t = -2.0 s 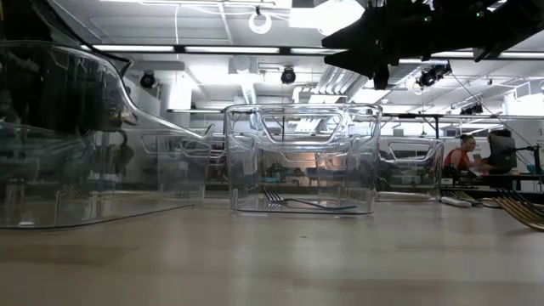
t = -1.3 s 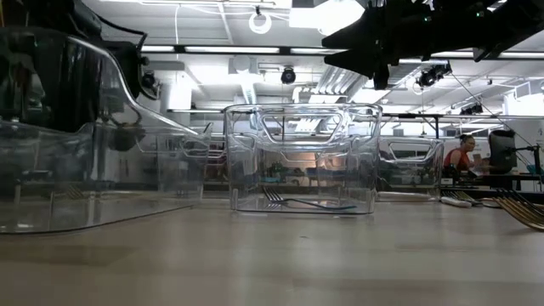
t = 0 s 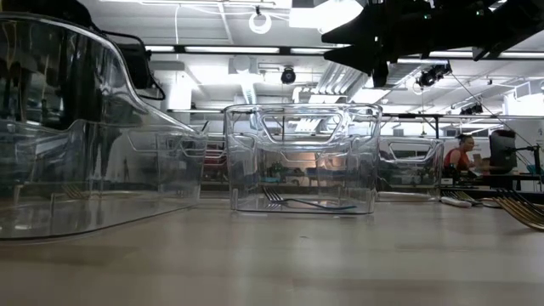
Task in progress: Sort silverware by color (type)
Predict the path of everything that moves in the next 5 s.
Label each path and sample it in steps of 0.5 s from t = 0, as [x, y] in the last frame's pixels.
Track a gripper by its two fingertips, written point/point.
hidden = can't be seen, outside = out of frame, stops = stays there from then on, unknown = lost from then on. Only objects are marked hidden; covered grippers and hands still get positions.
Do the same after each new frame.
silver fork: hidden hidden hidden hidden hidden hidden [170, 38] [190, 30] [190, 24] [190, 24] [212, 44]
robot's left gripper: [92, 174]/[101, 174] [72, 193]/[82, 195] [76, 193]/[86, 195] [66, 200]/[71, 200] [68, 198]/[68, 198] [99, 164]/[99, 164] [163, 57]/[163, 57] [193, 23]/[193, 23] [191, 14]/[191, 13] [191, 14]/[191, 14] [214, 39]/[214, 39]
robot's right gripper: [323, 39]/[325, 55] [323, 39]/[325, 54] [323, 39]/[325, 54] [323, 39]/[325, 55] [323, 39]/[325, 55] [323, 39]/[325, 55] [323, 40]/[325, 54] [323, 43]/[325, 57] [322, 48]/[324, 59] [323, 57]/[325, 68] [323, 56]/[325, 67]

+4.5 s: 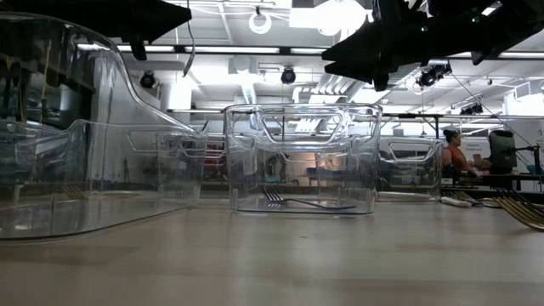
silver fork: [190, 24] [212, 44] [218, 126] [214, 168] [213, 189] stops
robot's left gripper: [191, 14]/[191, 14] [214, 39]/[214, 39] [224, 121]/[224, 121] [216, 164]/[217, 164] [216, 159]/[220, 158] [227, 58]/[229, 54] [202, 24]/[202, 21] [202, 22]/[202, 18] [203, 25]/[204, 21] [204, 18]/[204, 15] [204, 19]/[204, 15]
robot's right gripper: [323, 57]/[325, 68] [323, 56]/[325, 67] [323, 58]/[326, 72] [323, 59]/[326, 73] [323, 59]/[326, 73] [323, 56]/[326, 69] [322, 52]/[325, 65] [322, 41]/[324, 53] stops

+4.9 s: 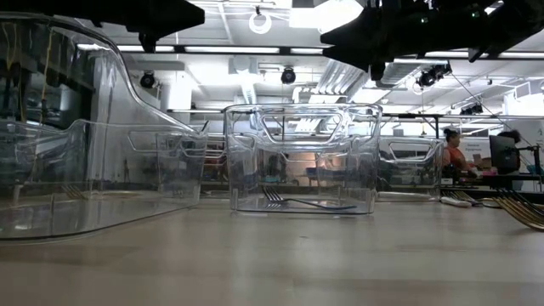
gold fork: [529, 215] [529, 215] [529, 215] [529, 215] [529, 215] [529, 215] [529, 215] [529, 215] [522, 218] [517, 221] [512, 192]
robot's right gripper: [322, 40]/[323, 52] [322, 40]/[323, 52] [322, 40]/[323, 52] [322, 40]/[323, 52] [322, 38]/[323, 51] [402, 21]/[391, 52] outside outside outside outside outside

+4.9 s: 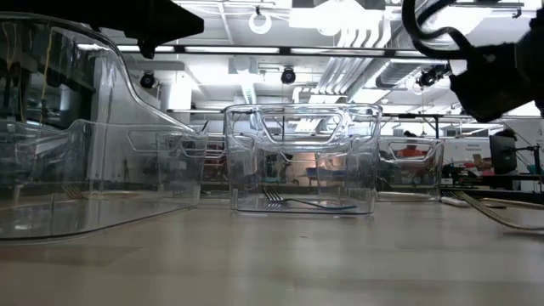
gold fork: [517, 222] [493, 73] [489, 39] [431, 69] [330, 18] [292, 33] [263, 93] [255, 152] [274, 198] stops
robot's left gripper: [203, 28]/[204, 24] [203, 27]/[204, 23] [198, 20]/[198, 16] [198, 20]/[197, 17] [206, 28]/[205, 25] [231, 19]/[229, 6] [262, 20]/outside [261, 25]/[261, 5] [261, 27]/[260, 8] [222, 16]/outside [198, 19]/[198, 0]
robot's right gripper: outside [529, 79]/[529, 80] [479, 46]/[479, 46] [398, 38]/[398, 38] [325, 11]/[325, 11] outside outside outside outside [278, 53]/[278, 53] [299, 143]/[286, 139]

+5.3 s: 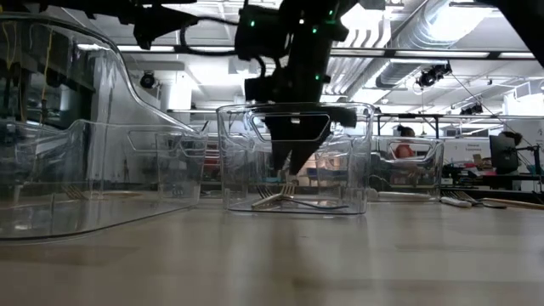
gold fork: [274, 198] [274, 198] [275, 199] [271, 196] [275, 182] [285, 158] [314, 115] [317, 70] [303, 36] [266, 23] [236, 22]
white-handled fork: [455, 201] [455, 201] [455, 201] [456, 201] [467, 201] stops
robot's left gripper: [198, 19]/outside [198, 19]/[197, 0] [198, 20]/[197, 1] [198, 19]/[197, 1] [198, 19]/[197, 1] [198, 19]/[197, 1] [198, 20]/[197, 1] [197, 24]/[196, 4] [204, 29]/[203, 11] [220, 17]/outside [227, 3]/outside
robot's right gripper: [294, 173]/[281, 168] [293, 200]/[279, 195] [291, 203]/[283, 201] [289, 201]/[288, 201] [292, 179]/[292, 179] [309, 162]/[309, 162] [321, 122]/[321, 122] [333, 80]/[333, 80] [295, 13]/[295, 14] [267, 20]/[267, 21] [231, 7]/[231, 7]

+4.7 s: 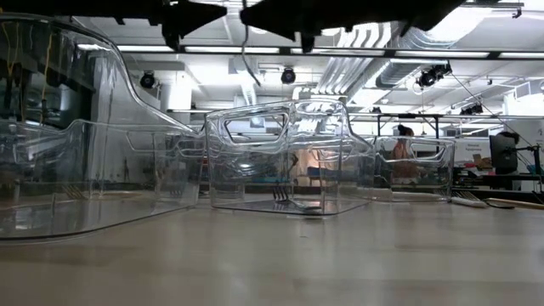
gold fork: [246, 22] [230, 22] [230, 25] [212, 24] [201, 22] [191, 19] [180, 17] [133, 28] [87, 38] [85, 72] [94, 117]
robot's left gripper: [226, 9]/outside outside outside outside outside outside outside outside outside [100, 78]/[95, 78] [110, 132]/[105, 132]
robot's right gripper: [244, 17]/[244, 17] [228, 13]/[228, 13] [228, 17]/[228, 17] [244, 18]/[246, 23] [300, 48]/[301, 51] [330, 71]/[330, 72] [379, 93]/[379, 96] [368, 29]/[365, 36] [364, 52]/[361, 59] stops

